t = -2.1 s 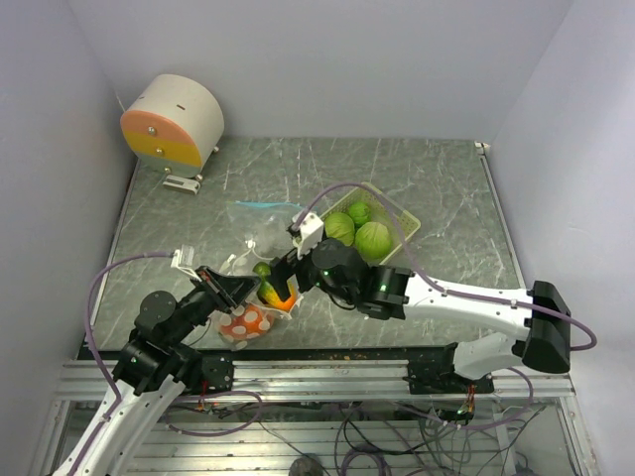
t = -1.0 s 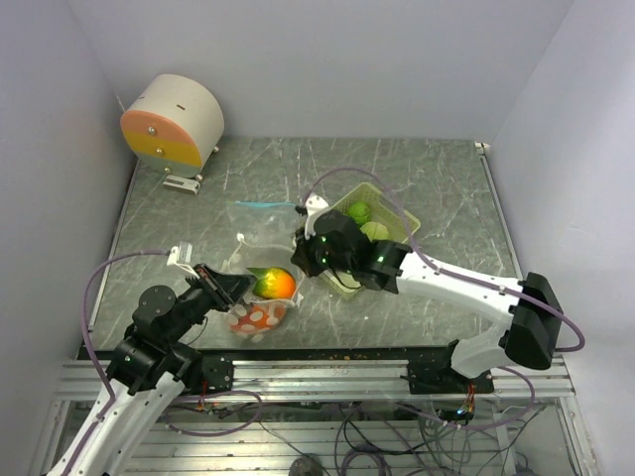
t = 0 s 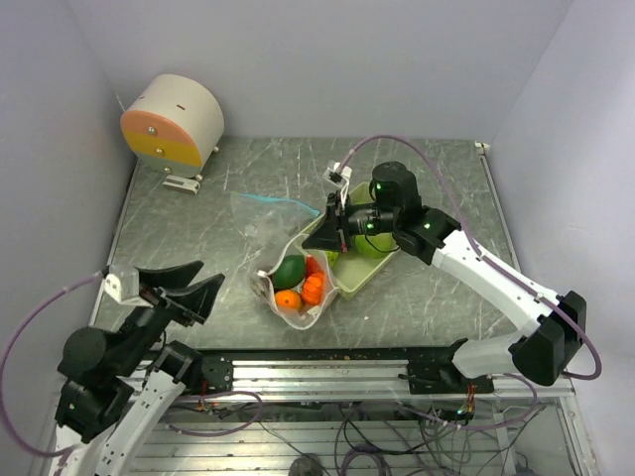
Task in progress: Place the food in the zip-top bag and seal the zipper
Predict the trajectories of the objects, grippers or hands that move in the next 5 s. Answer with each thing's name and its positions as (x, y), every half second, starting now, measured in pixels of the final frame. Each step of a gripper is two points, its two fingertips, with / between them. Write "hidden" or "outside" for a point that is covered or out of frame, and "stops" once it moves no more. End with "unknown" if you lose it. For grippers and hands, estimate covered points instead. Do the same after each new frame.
polka-dot zip-top bag: (295, 282) (299, 289) (297, 287) (297, 285) (291, 285) (284, 287) (275, 302) (274, 304) (273, 305) (272, 309) (270, 310)
green-orange mango: (288, 299) (294, 311) (295, 307) (293, 303) (287, 304) (280, 306) (278, 321) stops
dark green avocado: (288, 272) (285, 279) (284, 276) (283, 273) (278, 275) (271, 279) (263, 298) stops
small orange pumpkin: (313, 289) (315, 288) (315, 283) (313, 279) (308, 283) (302, 289) (292, 305) stops
dark purple fruit: (261, 285) (259, 297) (260, 293) (258, 289) (251, 295) (242, 303) (243, 328) (243, 329) (243, 329) (243, 328) (241, 323)
robot's left gripper: (201, 261)/(222, 273) (245, 272)/(257, 298) (252, 277)/(261, 307) (257, 273)/(266, 300) (266, 273)/(270, 286) (259, 269)/(259, 269) (255, 276)/(255, 276) stops
robot's right gripper: (302, 245)/(302, 244) (299, 249)/(299, 248) (293, 246)/(293, 245) (291, 243)/(291, 242) (289, 241)/(289, 240) (295, 242)/(296, 241) (310, 251)/(317, 231) (266, 274)/(263, 253) (255, 273)/(252, 258) (254, 277)/(252, 266) (254, 273)/(254, 271)

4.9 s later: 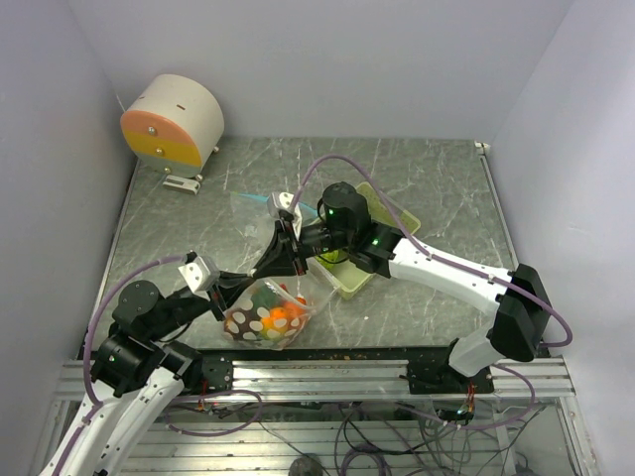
polka-dot zip-top bag: (270, 311) (272, 300) (253, 288) (237, 280) (203, 278) (159, 281) (149, 284) (147, 284) stops
clear bag with blue zipper: (272, 220) (272, 220) (272, 220) (272, 220) (272, 220) (271, 219) (266, 213) (266, 184) (297, 221) (317, 268) (313, 274)
green-orange mango: (275, 323) (274, 316) (250, 306) (234, 299) (210, 294) (174, 293) (172, 294) (171, 295) hidden hidden hidden
dark green avocado: (265, 297) (266, 292) (247, 282) (229, 278) (198, 282) hidden hidden hidden (138, 293) (138, 293) hidden
small orange pumpkin: (294, 309) (296, 300) (277, 293) (259, 284) (222, 279) (180, 280) (175, 280) (174, 280) hidden hidden hidden
dark purple fruit: (241, 323) (241, 317) (220, 304) (204, 302) (182, 313) hidden hidden hidden hidden hidden hidden
robot's left gripper: (255, 276)/(255, 276) (243, 268)/(243, 268) (204, 250)/(204, 250) (188, 249)/(188, 249) (169, 247)/(169, 247) (153, 238)/(191, 227) (156, 234)/(194, 224) (161, 233)/(198, 226) (184, 223)/(215, 230) (242, 195)/(258, 223) (275, 208)/(276, 243)
robot's right gripper: (254, 273)/(253, 271) (272, 268)/(272, 265) (297, 264)/(297, 262) (301, 250)/(302, 248) (292, 231)/(315, 205) (270, 218)/(297, 201) (277, 233)/(282, 230) (293, 201)/(294, 199) (328, 244)/(327, 241) (352, 285)/(349, 281) (341, 281)/(338, 278)

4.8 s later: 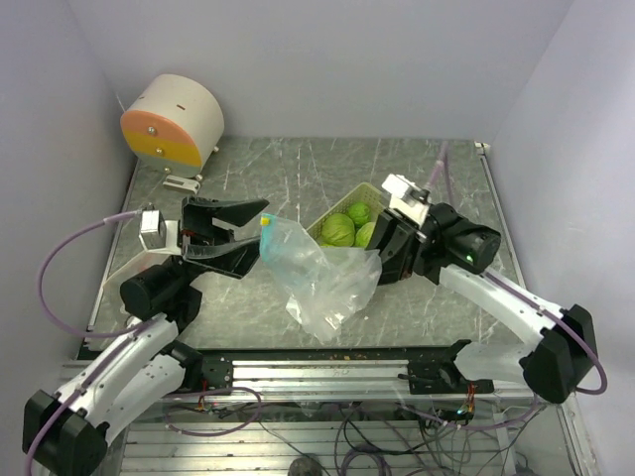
clear bag with blue zipper: (317, 278) (303, 266) (311, 282) (311, 282) (298, 267) (288, 259) (256, 224) (232, 197) (238, 203) (241, 218) (245, 244)
robot's left gripper: (265, 201)/(271, 235) (289, 228)/(286, 256) (280, 243)/(281, 279) (288, 242)/(289, 276) (294, 241)/(291, 271) (281, 242)/(281, 242) (212, 210)/(212, 210) (229, 222)/(229, 222) (237, 225)/(237, 225) (232, 233)/(232, 233) (210, 251)/(210, 251)
robot's right gripper: (349, 286)/(346, 283) (337, 273)/(334, 271) (344, 272)/(341, 269) (351, 275)/(347, 271) (338, 265)/(334, 263) (349, 247)/(330, 221) (336, 206)/(360, 190) (268, 233)/(296, 213) (242, 226)/(271, 207) (277, 207)/(279, 206) (275, 251)/(281, 248)

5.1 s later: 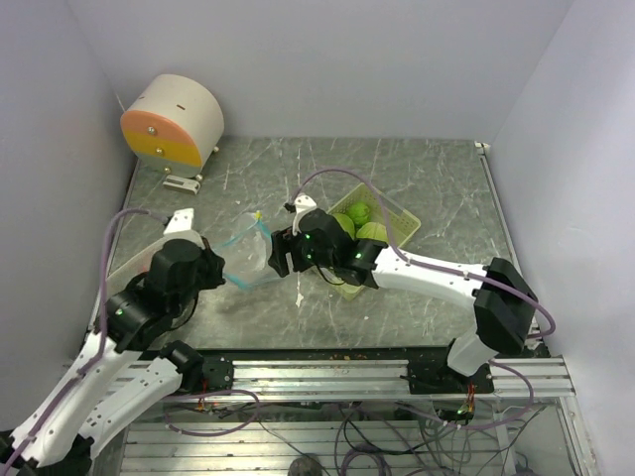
clear bag with blue zipper: (246, 252) (253, 255) (253, 255) (254, 256) (254, 256) (256, 256) (258, 257) (260, 258) (248, 287) (251, 286) (253, 285)
green cabbage: (338, 231) hidden (338, 231) (339, 232) (344, 216) (324, 216) (294, 232) (264, 249) (250, 292) (253, 289) (255, 286)
robot's left gripper: (222, 259)/(222, 259) (230, 260)/(230, 260) (231, 259)/(231, 259) (232, 259)/(232, 259) (231, 259)/(231, 259) (236, 259)/(236, 259) (239, 258)/(239, 258) (246, 258)/(246, 258) (246, 257)/(246, 257) (246, 260)/(246, 260) (248, 266)/(248, 266)
robot's right gripper: (270, 261)/(292, 250) (300, 240)/(335, 231) (327, 239)/(363, 235) (327, 227)/(353, 224) (347, 218)/(351, 218) (313, 223)/(316, 219) (274, 263)/(277, 258) (262, 251)/(272, 244) (263, 246)/(295, 226) (312, 251)/(347, 242) (323, 260)/(357, 253)

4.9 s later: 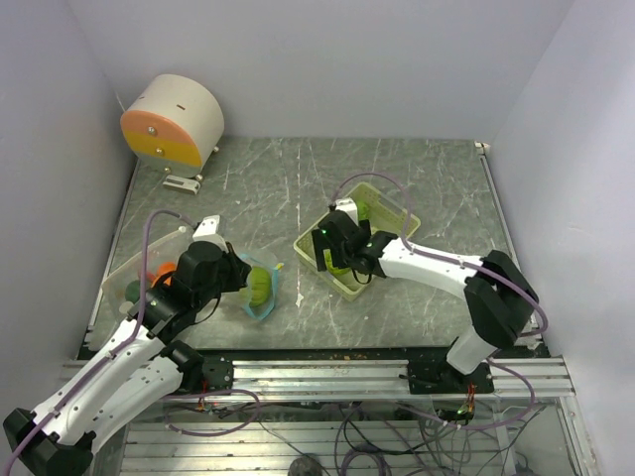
clear bag with blue zipper: (253, 285) (260, 282) (267, 279) (271, 283) (268, 286) (271, 288) (274, 298) (268, 304) (264, 303) (264, 298) (261, 297)
green cabbage: (255, 286) (264, 283) (274, 279) (277, 282) (273, 288) (278, 286) (283, 299) (275, 306) (272, 305) (271, 299) (268, 298)
bumpy lime-green custard apple: (336, 261) (339, 245) (341, 228) (308, 272) (284, 283) (291, 252) (294, 247) (286, 281) (273, 292) (266, 283) (263, 279)
robot's left gripper: (249, 266)/(249, 266) (248, 267)/(248, 267) (257, 258)/(257, 258) (263, 273)/(263, 273) (269, 265)/(269, 265) (281, 258)/(281, 258) (271, 284)/(271, 284) (256, 298)/(256, 298) (254, 287)/(254, 287) (256, 282)/(256, 282) (254, 279)/(254, 279)
robot's right gripper: (322, 259)/(356, 252) (333, 265)/(354, 261) (333, 232)/(358, 226) (297, 297)/(307, 281) (276, 292)/(289, 279) (276, 263)/(296, 254) (283, 251)/(306, 243) (290, 279)/(307, 263) (265, 307)/(278, 290) (254, 288)/(273, 275) (247, 295)/(274, 275)

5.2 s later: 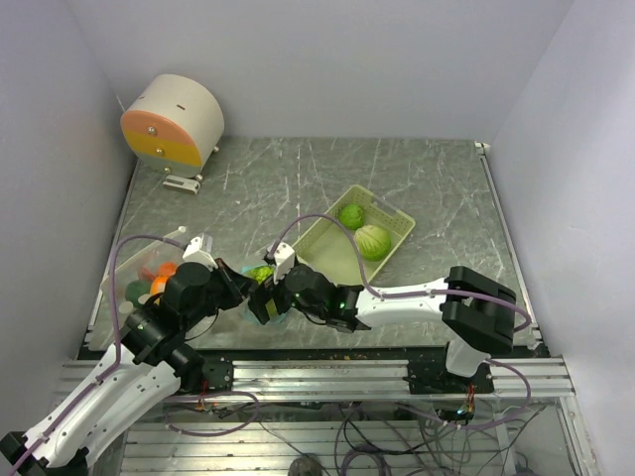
clear bag with blue zipper: (260, 297) (259, 297) (258, 297) (258, 296) (258, 295) (258, 295) (256, 293) (253, 289) (253, 264) (251, 252) (253, 246)
green cabbage: (267, 298) (266, 298) (264, 297) (262, 295) (262, 295) (262, 295) (259, 295) (256, 291) (259, 266) (255, 262) (252, 261)
bumpy lime-green custard apple: (262, 279) (264, 282) (266, 287) (305, 336) (372, 347) (380, 345) stops
robot's left gripper: (256, 282)/(256, 282) (255, 284)/(255, 284) (255, 285)/(255, 285) (254, 285)/(254, 285) (255, 285)/(255, 285) (255, 285)/(255, 285) (255, 283)/(255, 283) (255, 283)/(255, 283) (228, 272)/(228, 272) (219, 271)/(219, 271) (226, 238)/(226, 238)
robot's right gripper: (246, 304)/(272, 280) (257, 297)/(283, 269) (258, 311)/(278, 288) (254, 311)/(274, 287) (275, 307)/(301, 283) (281, 315)/(298, 301) (273, 305)/(284, 296) (271, 299)/(272, 298) (273, 252)/(274, 251) (279, 251)/(280, 250) (280, 244)/(281, 243)

